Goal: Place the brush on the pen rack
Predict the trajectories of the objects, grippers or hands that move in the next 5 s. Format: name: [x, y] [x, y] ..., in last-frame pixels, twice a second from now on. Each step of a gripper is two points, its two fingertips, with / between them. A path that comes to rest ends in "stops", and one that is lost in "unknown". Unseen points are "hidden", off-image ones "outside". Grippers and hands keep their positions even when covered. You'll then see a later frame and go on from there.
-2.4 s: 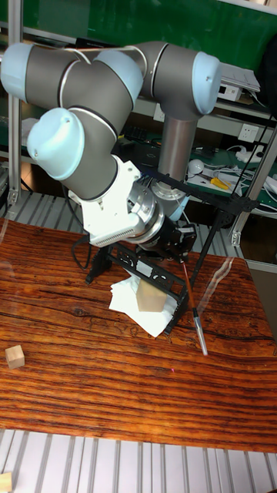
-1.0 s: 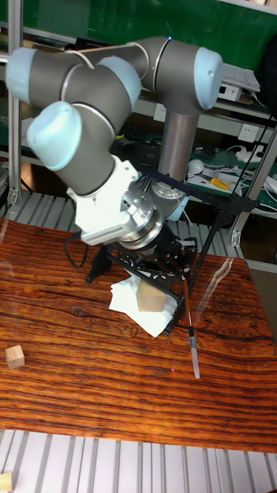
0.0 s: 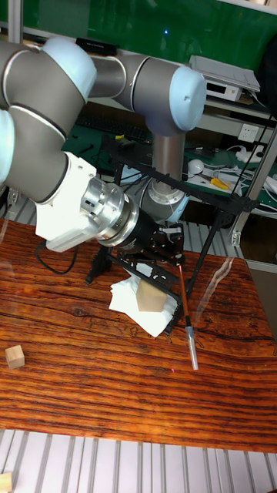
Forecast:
brown calligraphy brush with clear cap: [187, 312] [189, 309] [193, 305] [195, 301] [197, 297] [200, 293] [201, 289] [203, 285] [204, 282] stops
black two-finger gripper: [179, 263]/[182, 260] [182, 260]/[185, 256] [185, 255]/[189, 252] [189, 251]/[191, 247] [191, 247]/[194, 243] [194, 242]/[196, 239] [196, 238]/[199, 234] [199, 234]/[201, 230] [200, 230]/[203, 227] stops

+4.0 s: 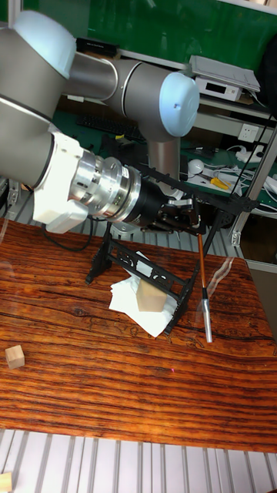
brown calligraphy brush with clear cap: [204, 282] [203, 282] [203, 282] [201, 282] [198, 282] [195, 284] [193, 286] [190, 289] [192, 292] [194, 293] [196, 291]
black two-finger gripper: [200, 230]/[203, 227] [201, 231]/[203, 227] [201, 231]/[203, 228] [199, 231]/[201, 227] [196, 231]/[198, 227] [193, 232]/[196, 229] [192, 234]/[194, 231] [190, 238]/[193, 234] [193, 241]/[196, 237] [196, 242]/[198, 238] [198, 240]/[200, 236]

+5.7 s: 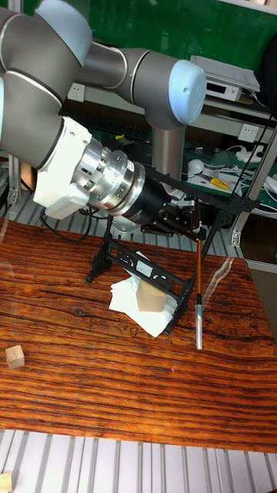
brown calligraphy brush with clear cap: [199, 289] [199, 285] [199, 281] [198, 281] [196, 282] [195, 282] [194, 278] [195, 277] [196, 275] [196, 274] [198, 276]
black two-finger gripper: [201, 237]/[203, 233] [201, 234]/[203, 230] [200, 231]/[203, 227] [200, 231]/[202, 227] [198, 232]/[201, 228] [197, 232]/[200, 229] [196, 229]/[198, 225] [196, 227]/[199, 224] [197, 226]/[199, 222] [198, 225]/[200, 222] [199, 227]/[202, 223]

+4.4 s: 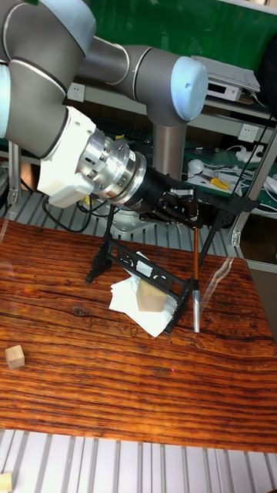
brown calligraphy brush with clear cap: [196, 274] [197, 276] [199, 277] [199, 278] [200, 279] [201, 280] [199, 283] [197, 286] [198, 282] [199, 279] [199, 281]
black two-finger gripper: [197, 225]/[200, 221] [199, 227]/[201, 223] [200, 228]/[203, 225] [201, 229]/[204, 225] [202, 229]/[205, 226] [203, 230]/[206, 227] [201, 233]/[203, 230] [198, 236]/[201, 233] [199, 233]/[202, 229] [200, 229]/[203, 226] [201, 232]/[204, 228]

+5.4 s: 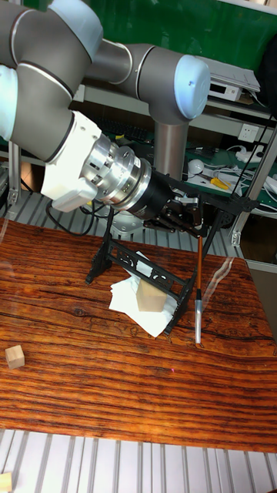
brown calligraphy brush with clear cap: [199, 284] [199, 286] [199, 287] [197, 285] [194, 282] [193, 283] [192, 283] [192, 283] [192, 283] [193, 283] [194, 282]
black two-finger gripper: [202, 234]/[204, 230] [202, 236]/[205, 232] [203, 237]/[206, 234] [200, 236]/[203, 232] [197, 233]/[199, 230] [196, 234]/[198, 230] [195, 234]/[198, 230] [196, 234]/[199, 231] [197, 234]/[200, 231] [199, 234]/[201, 231] [200, 233]/[203, 229]

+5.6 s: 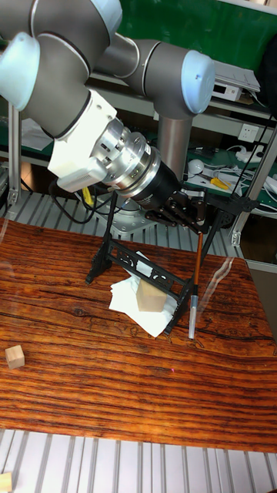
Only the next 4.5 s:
brown calligraphy brush with clear cap: [197, 280] [197, 281] [197, 281] [196, 279] [196, 276] [195, 274] [195, 274] [194, 274] [194, 275] [192, 277]

